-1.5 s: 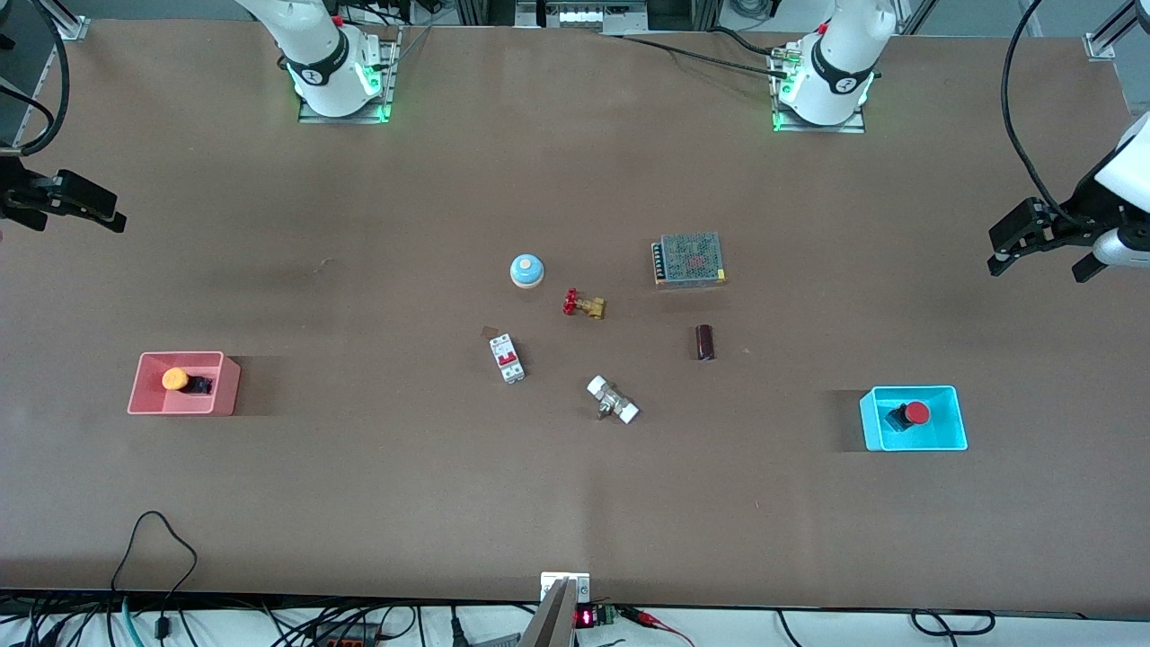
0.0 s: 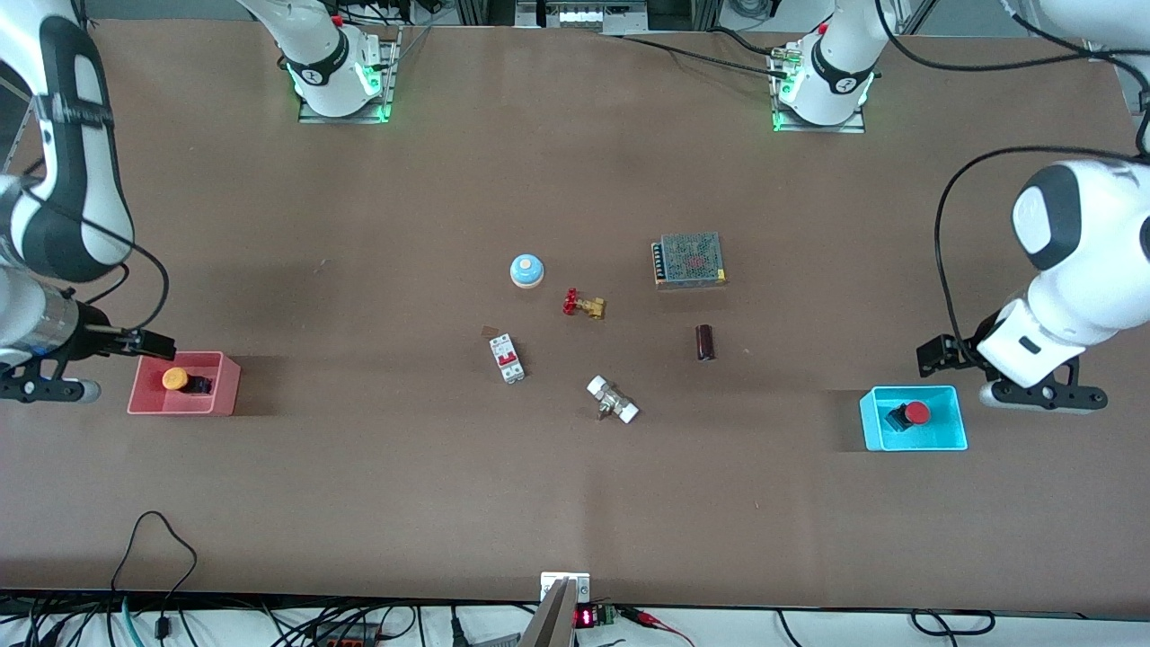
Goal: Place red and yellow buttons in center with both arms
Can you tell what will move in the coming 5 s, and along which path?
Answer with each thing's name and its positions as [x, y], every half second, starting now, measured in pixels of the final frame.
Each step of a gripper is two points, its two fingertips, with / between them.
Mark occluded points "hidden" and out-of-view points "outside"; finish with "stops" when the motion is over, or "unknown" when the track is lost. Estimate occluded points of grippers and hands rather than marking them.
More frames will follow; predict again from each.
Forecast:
yellow push button: [185, 381] [185, 381] [185, 381] [185, 381] [185, 381] [185, 381] [169, 380] [182, 366] [268, 340] [345, 327] [370, 307]
red push button: [909, 415] [909, 415] [909, 415] [909, 415] [911, 416] [920, 421] [912, 418] [859, 407] [792, 398] [775, 394] [776, 397]
robot's left gripper: [922, 373]/[983, 377] [904, 397]/[958, 399] [888, 403]/[940, 405] [890, 414]/[937, 416] [900, 417]/[931, 418] [909, 422]/[932, 423] [921, 420]/[945, 422] [847, 410]/[872, 409] [779, 404]/[801, 401] [766, 401]/[791, 398] [767, 412]/[818, 405]
robot's right gripper: [110, 350]/[169, 354] [137, 377]/[191, 380] [144, 381]/[196, 380] [156, 380]/[206, 379] [161, 380]/[211, 378] [176, 381]/[204, 380] [170, 385]/[193, 384] [163, 369]/[187, 367] [262, 343]/[285, 342] [338, 330]/[360, 330] [363, 308]/[384, 310]

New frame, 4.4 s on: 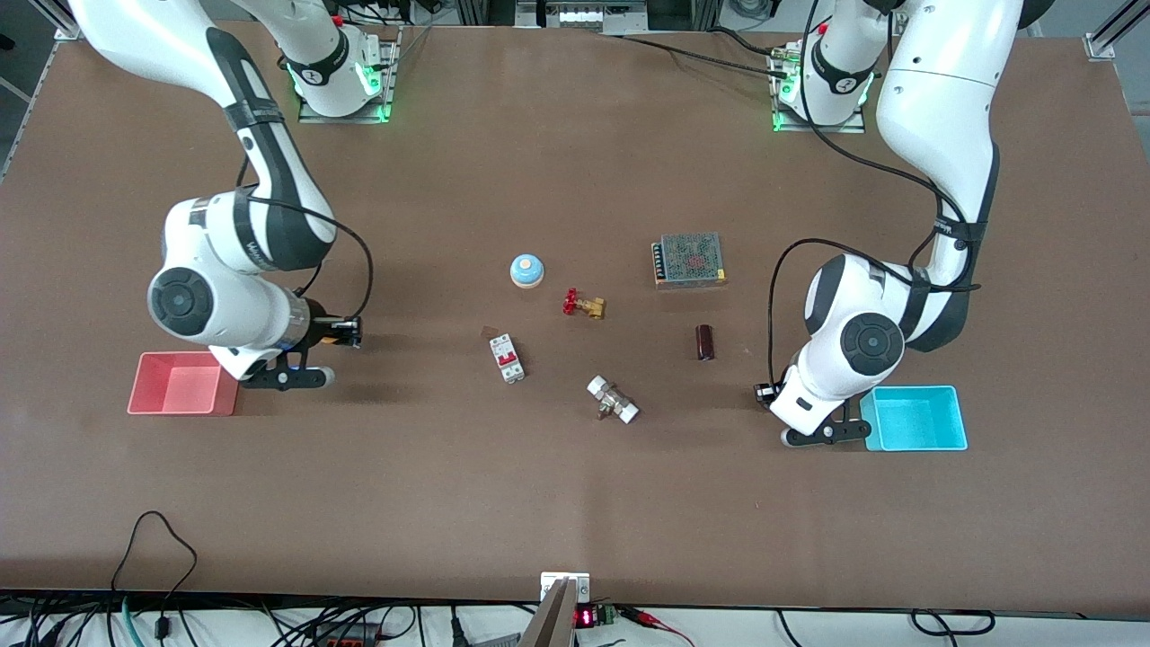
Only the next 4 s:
yellow push button: [340, 331] [364, 312] [373, 315] stops
robot's left gripper: [768, 400]/[789, 398] [762, 409]/[810, 402] [824, 404]/[880, 399] [923, 370]/[988, 371] [961, 317]/[1032, 323] [959, 291]/[1032, 301] [962, 285]/[1035, 295] [987, 250]/[1064, 259] [984, 251]/[1061, 259]
robot's right gripper: [332, 332]/[354, 332] [360, 309]/[381, 311] [364, 317]/[384, 319] [364, 319]/[384, 321] [353, 326]/[392, 329] [283, 328]/[340, 334] [176, 333]/[238, 346] [95, 316]/[161, 328] [64, 261]/[134, 265]

